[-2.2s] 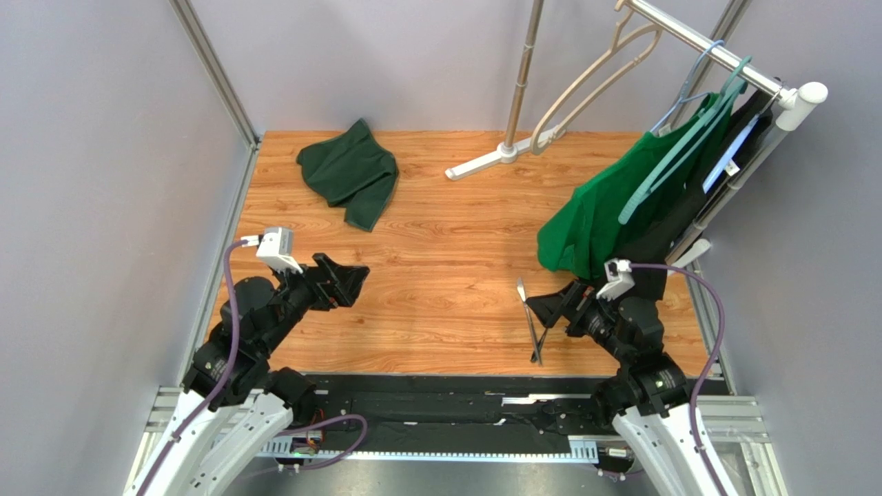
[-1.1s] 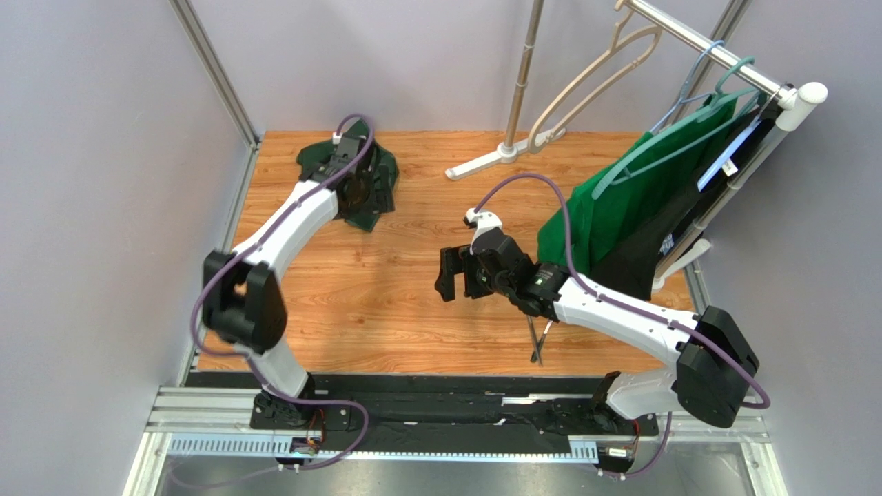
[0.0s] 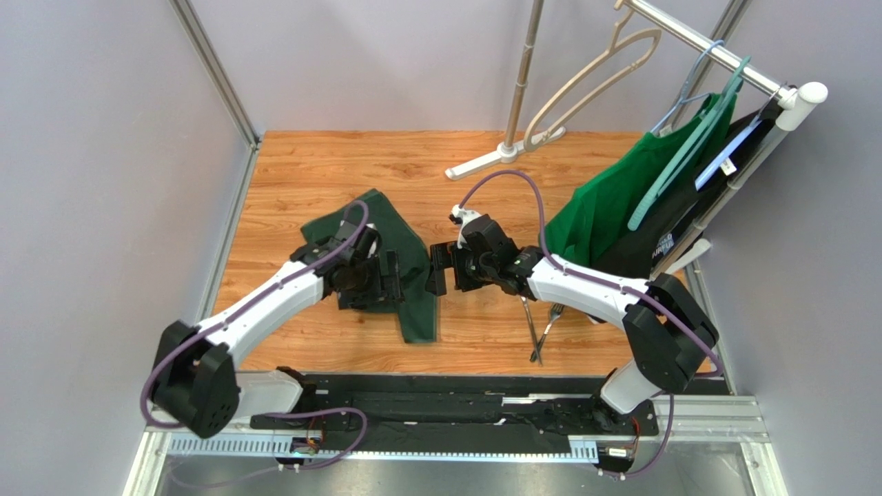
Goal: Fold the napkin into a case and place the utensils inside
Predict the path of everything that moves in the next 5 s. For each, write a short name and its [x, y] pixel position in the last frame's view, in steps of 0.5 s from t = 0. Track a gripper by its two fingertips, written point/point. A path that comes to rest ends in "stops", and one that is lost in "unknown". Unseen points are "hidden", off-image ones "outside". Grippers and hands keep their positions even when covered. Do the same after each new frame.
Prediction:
dark green cloth napkin: [383, 259] [382, 274] [383, 273] [385, 271] [374, 282] [359, 298] [445, 312] [451, 304] [442, 297] [420, 273] [351, 303]
robot's left gripper: [367, 306]/[402, 299] [389, 203]/[414, 199] [380, 219]/[395, 218] [389, 216]/[389, 216] [337, 159]/[337, 159] [160, 215]/[160, 215] [339, 230]/[370, 222] [412, 307]/[441, 314] [415, 291]/[415, 291] [383, 262]/[383, 262] [372, 210]/[372, 210]
robot's right gripper: [428, 287]/[460, 280] [435, 299]/[460, 295] [440, 311]/[460, 308] [437, 306]/[437, 306] [434, 276]/[434, 276] [421, 284]/[421, 284] [447, 233]/[447, 233] [461, 216]/[461, 216] [472, 215]/[472, 215] [541, 212]/[541, 212] [438, 204]/[456, 190]

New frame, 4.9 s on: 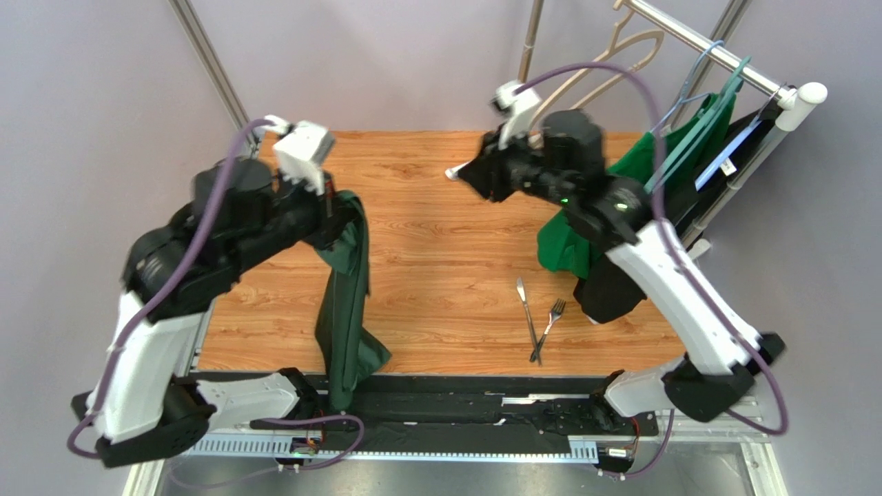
dark green cloth napkin: [346, 306] [386, 281] [396, 296] [409, 289] [427, 302] [371, 284] [382, 290] [410, 279] [417, 273] [418, 279] [397, 273]
robot's left gripper: [360, 209]/[360, 209] [368, 241]/[368, 241] [369, 247]/[369, 247] [331, 251]/[331, 251] [326, 254]/[326, 254] [365, 236]/[365, 236] [313, 264]/[313, 264] [347, 197]/[347, 197] [329, 208]/[348, 208] [356, 236]/[369, 231] [335, 255]/[344, 245]
robot's right gripper: [456, 177]/[462, 172] [416, 276]/[427, 240] [397, 284]/[401, 263] [449, 244]/[449, 244] [445, 257]/[445, 257] [408, 264]/[408, 264] [437, 266]/[437, 266] [461, 161]/[461, 161] [447, 177]/[471, 163] [450, 221]/[474, 214] [416, 273]/[438, 263]

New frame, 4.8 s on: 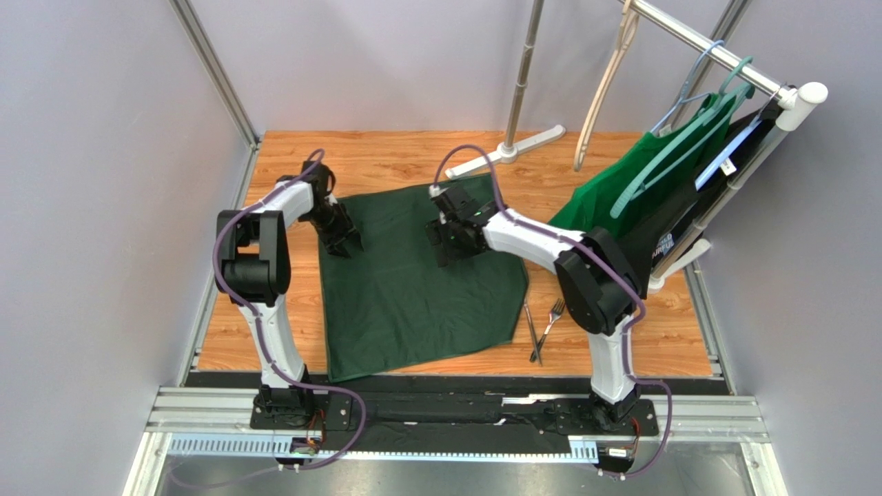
dark green cloth napkin: [418, 278] [363, 265] [360, 257] [358, 252] [352, 251] [345, 249] [345, 249] [345, 249] [359, 251] [366, 248] [373, 228]
robot's left gripper: [349, 256]/[361, 248] [304, 249]/[313, 238] [340, 235]/[352, 227] [398, 276]/[409, 273] [380, 269]/[394, 266] [382, 268]/[394, 265] [380, 275]/[392, 272] [368, 272]/[379, 267] [342, 262]/[353, 255] [327, 257]/[336, 250] [341, 222]/[350, 215]
robot's right gripper: [440, 264]/[463, 256] [368, 259]/[390, 249] [416, 247]/[443, 239] [450, 282]/[471, 280] [396, 252]/[415, 250] [421, 251]/[434, 251] [403, 265]/[414, 266] [404, 269]/[405, 269] [465, 273]/[485, 271] [420, 231]/[436, 227] [422, 217]/[438, 214]

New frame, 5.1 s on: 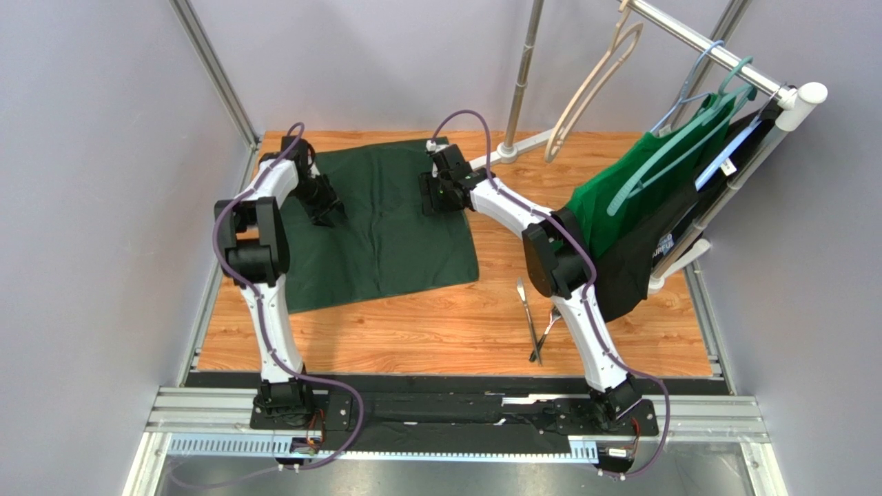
dark green cloth napkin: [375, 223] [375, 223] [375, 223] [375, 223] [371, 226] [367, 226] [366, 228] [364, 233] [338, 258] [359, 275] [376, 274]
robot's left gripper: [334, 225]/[346, 216] [285, 298]/[293, 289] [277, 318]/[285, 305] [276, 312]/[280, 306] [275, 303]/[275, 303] [272, 296]/[272, 296] [273, 297]/[273, 297] [262, 304]/[262, 304] [199, 259]/[199, 259] [170, 200]/[170, 200] [264, 187]/[264, 187]
robot's right gripper: [426, 212]/[444, 208] [430, 244]/[460, 238] [444, 265]/[473, 260] [450, 263]/[480, 259] [458, 274]/[480, 278] [463, 275]/[482, 282] [473, 282]/[473, 282] [475, 286]/[475, 286] [482, 228]/[482, 228] [512, 180]/[512, 180] [466, 167]/[466, 167]

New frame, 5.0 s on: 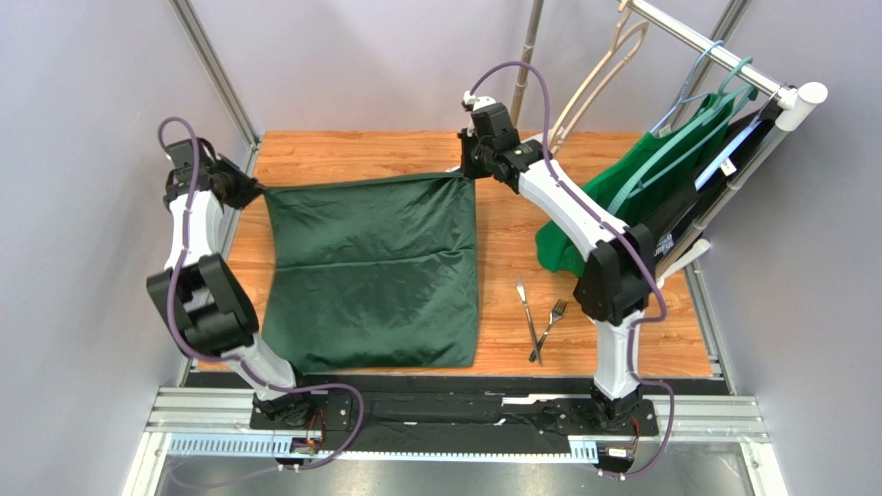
dark green cloth napkin: [376, 274] [388, 234] [398, 238] [398, 244] [398, 245] [395, 244] [362, 226] [362, 232] [367, 276] [391, 267] [400, 254]
robot's left gripper: [264, 187]/[264, 187] [282, 174]/[282, 174] [301, 249]/[301, 249] [297, 268]/[297, 268] [296, 273]/[296, 273] [298, 270]/[298, 270] [247, 178]/[247, 178] [141, 203]/[141, 203] [209, 154]/[209, 154] [296, 193]/[296, 193] [299, 191]/[299, 191]
robot's right gripper: [466, 167]/[466, 167] [463, 168]/[463, 168] [481, 207]/[481, 207] [483, 253]/[483, 253] [484, 259]/[484, 259] [485, 258]/[485, 258] [475, 196]/[475, 196] [567, 181]/[567, 181] [500, 157]/[500, 157] [468, 186]/[468, 186] [470, 195]/[470, 195]

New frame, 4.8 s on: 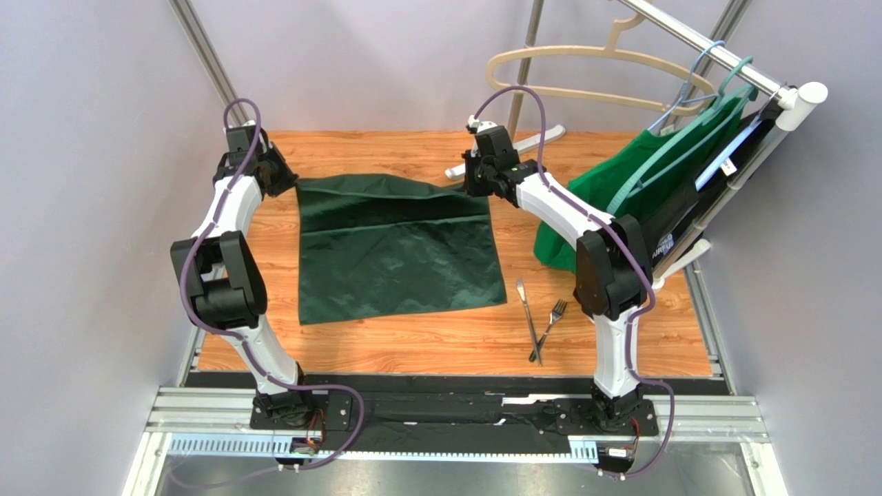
dark green cloth napkin: [398, 249] [402, 260] [404, 270] [406, 276] stops
robot's left gripper: [296, 182]/[296, 182] [307, 253]/[307, 253] [301, 281]/[301, 281] [296, 284]/[296, 284] [298, 299]/[298, 299] [302, 303]/[302, 303] [285, 293]/[301, 283] [323, 287]/[323, 287] [323, 296]/[323, 296] stops
robot's right gripper: [467, 188]/[467, 188] [482, 226]/[482, 226] [493, 270]/[493, 270] [496, 278]/[496, 278] [498, 306]/[498, 306] [499, 313]/[499, 313] [494, 316]/[513, 314] [502, 306]/[507, 305] [502, 320]/[504, 320] stops

